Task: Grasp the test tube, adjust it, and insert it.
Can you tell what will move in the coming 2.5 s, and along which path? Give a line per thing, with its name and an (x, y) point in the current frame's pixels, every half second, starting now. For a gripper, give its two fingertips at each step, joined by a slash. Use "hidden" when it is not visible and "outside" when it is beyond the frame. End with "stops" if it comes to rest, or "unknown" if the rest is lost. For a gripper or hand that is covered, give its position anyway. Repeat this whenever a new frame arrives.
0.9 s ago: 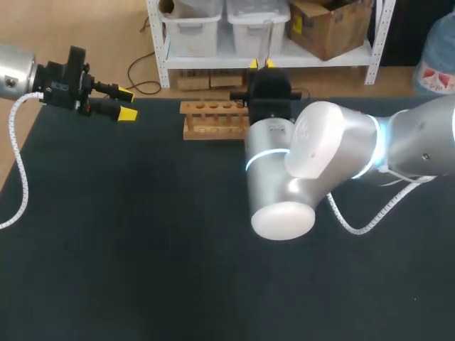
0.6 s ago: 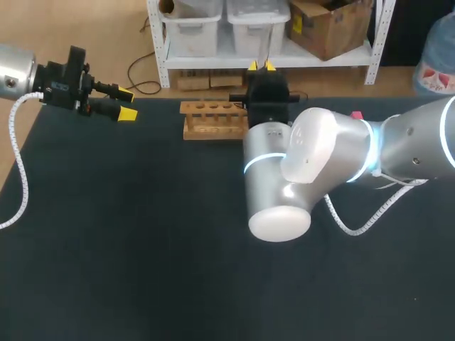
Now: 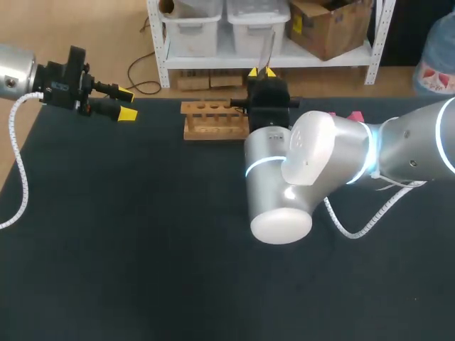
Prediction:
clear glass test tube: (264, 65) (259, 73) (256, 82) (255, 86) (250, 89) (250, 88)
robot's right gripper: (257, 70)/(266, 70) (253, 79)/(262, 79) (252, 88)/(261, 88) (250, 92)/(259, 92) (245, 93)/(261, 93) (245, 90)/(265, 90)

